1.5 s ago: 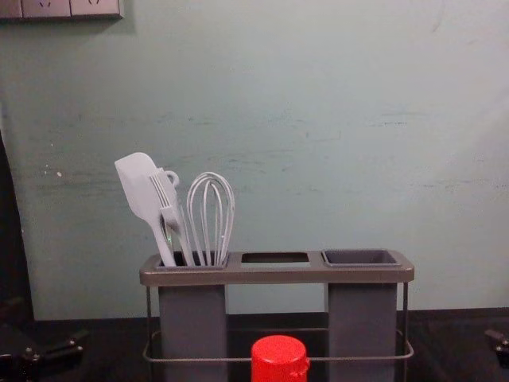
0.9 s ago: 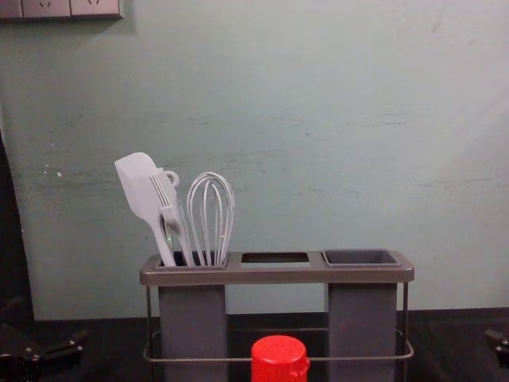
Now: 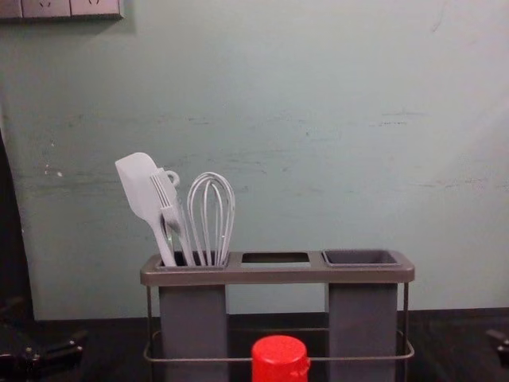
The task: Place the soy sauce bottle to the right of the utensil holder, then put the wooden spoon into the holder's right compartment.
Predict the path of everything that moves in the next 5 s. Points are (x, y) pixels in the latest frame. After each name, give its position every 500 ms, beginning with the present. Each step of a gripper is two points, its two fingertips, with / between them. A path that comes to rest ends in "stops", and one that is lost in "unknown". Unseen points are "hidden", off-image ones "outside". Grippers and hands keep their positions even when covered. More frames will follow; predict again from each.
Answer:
soy sauce bottle with red cap: (279, 363) (279, 363) (279, 363) (279, 363) (279, 363) (279, 363) (279, 363) (279, 363) (279, 363) (278, 353) (352, 331)
robot's right gripper: (495, 341)/outside outside outside outside/(467, 361) outside/(362, 354) outside/(303, 348) outside/(289, 335) outside/(289, 336) outside/(272, 343) (242, 352)/(266, 328) (315, 294)/(336, 275)

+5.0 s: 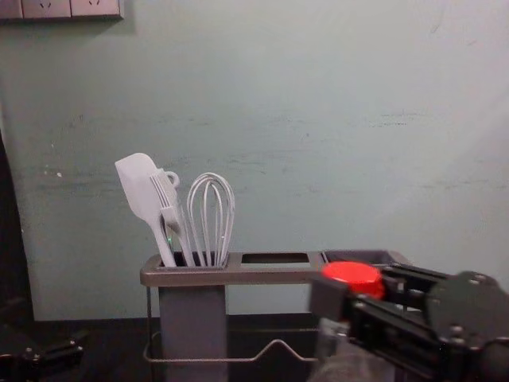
soy sauce bottle with red cap: (352, 331) (417, 326) (482, 322) (480, 320) (462, 319) (449, 320) (446, 321) (444, 322) (444, 323) (443, 324) (438, 323)
robot's right gripper: (315, 294)/(336, 275) (450, 277)/(467, 265) (497, 231)/outside (464, 236)/(482, 229) (446, 243)/(463, 236) (432, 246)/(450, 240) (431, 248)/(449, 242) (431, 249)/(448, 242) (431, 249)/(448, 243) (430, 253)/(448, 247) (426, 217)/(465, 204)

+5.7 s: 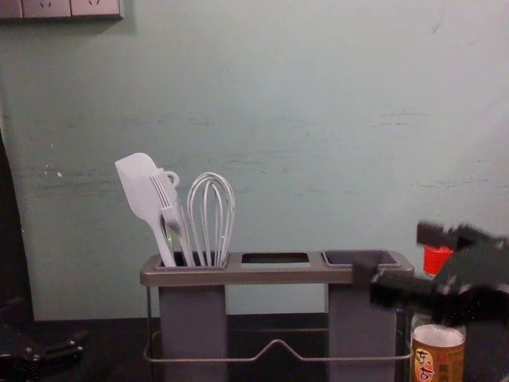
robot's right gripper: (359, 270)/(420, 233) outside/(381, 344) outside/(367, 362) outside/(368, 365) outside outside outside outside outside outside outside

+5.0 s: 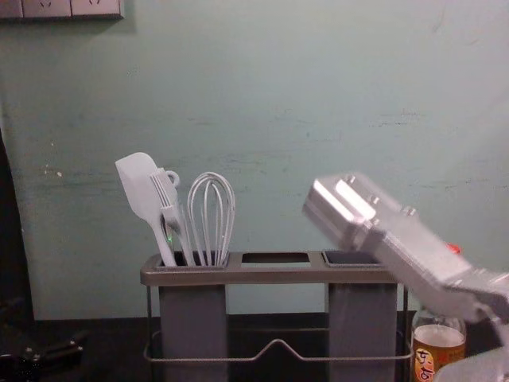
wooden spoon: hidden (363, 346) (421, 267) (442, 166) (465, 94) (458, 107) (450, 119) (436, 120) (411, 103) (387, 86) (383, 112)
robot's right gripper: outside (319, 375)/(381, 332) (347, 257)/(415, 217) (358, 146)/(439, 97) (395, 92)/(483, 38) (393, 93)/(481, 40) (390, 93)/(478, 40) (321, 72)/(390, 29) (314, 42)/(370, 7) (342, 25)/(397, 6) (350, 47)/(405, 38)

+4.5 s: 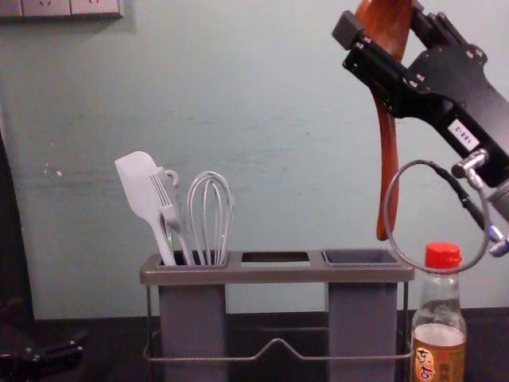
wooden spoon: (387, 86) (383, 112) (379, 138) (372, 163) (366, 178) (359, 194) (350, 240) (343, 268) stops
robot's right gripper: (342, 25)/(397, 6) (350, 47)/(405, 38) (346, 75)/(399, 67) (341, 103)/(394, 94) (332, 118)/(384, 107) (324, 127)/(377, 114) (323, 151)/(384, 135) (327, 128)/(391, 113) (348, 58)/(418, 40) (392, 68)/(459, 43) (456, 135)/outside

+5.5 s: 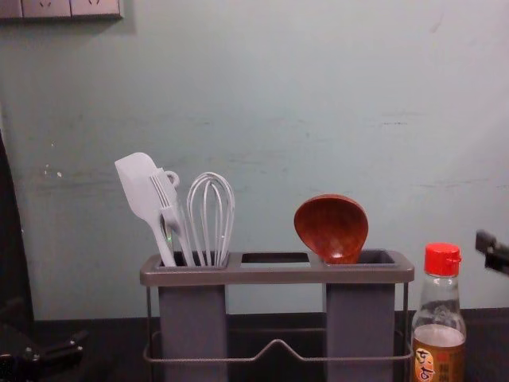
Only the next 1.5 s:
robot's right gripper: (480, 240)/outside (485, 282)/outside stops

